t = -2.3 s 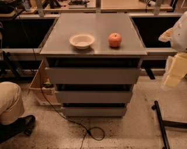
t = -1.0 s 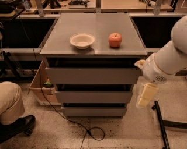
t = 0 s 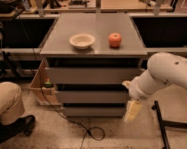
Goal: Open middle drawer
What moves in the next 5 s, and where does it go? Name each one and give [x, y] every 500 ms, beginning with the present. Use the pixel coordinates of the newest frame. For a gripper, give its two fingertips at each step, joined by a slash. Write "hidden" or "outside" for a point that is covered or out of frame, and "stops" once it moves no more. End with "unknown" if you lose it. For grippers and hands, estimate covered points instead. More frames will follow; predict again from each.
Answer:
robot gripper: [123, 84]/[127, 121] [117, 90]/[121, 126] [111, 92]/[113, 126] [106, 93]/[108, 125] [104, 93]/[106, 124] [103, 93]/[104, 123] [103, 92]/[103, 120] [102, 90]/[102, 116] [102, 89]/[100, 113] [101, 89]/[99, 110] [101, 89]/[98, 108]

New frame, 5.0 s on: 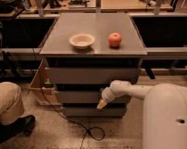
gray drawer: [94, 95] [94, 99] [93, 102] [93, 104] [93, 104] [93, 104] [93, 104] [93, 104] [93, 104] [93, 104] [93, 106]
robot gripper: [101, 89]/[98, 108] [100, 97]/[99, 108] [100, 103]/[99, 110] [100, 104]/[100, 116] [101, 99]/[102, 131] [100, 102]/[100, 122] [99, 104]/[99, 110] [97, 104]/[98, 107] [95, 104]/[96, 106] [94, 106]/[95, 108] [90, 108]/[92, 110]

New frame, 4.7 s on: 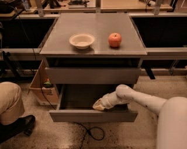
gray drawer: [93, 104] [93, 106] [93, 107] [93, 107] [93, 107] [93, 107] [93, 107] [93, 107] [93, 109] [93, 112] [93, 115]
robot gripper: [93, 107]/[94, 109] [89, 109]/[91, 111] [85, 112]/[87, 114] [85, 112]/[87, 115] [88, 109]/[90, 111] [88, 109]/[89, 111] [86, 110]/[87, 113] [84, 112]/[85, 114] [84, 115]/[86, 117] [85, 120]/[87, 122] [84, 127]/[86, 129]

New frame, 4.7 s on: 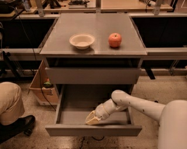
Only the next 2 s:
gray drawer: [93, 112] [93, 117] [93, 119] [93, 120] [93, 120]
robot gripper: [85, 121]/[87, 124] [84, 129]/[85, 132] [88, 127]/[89, 130] [94, 120]/[96, 123] [101, 113]/[103, 116]

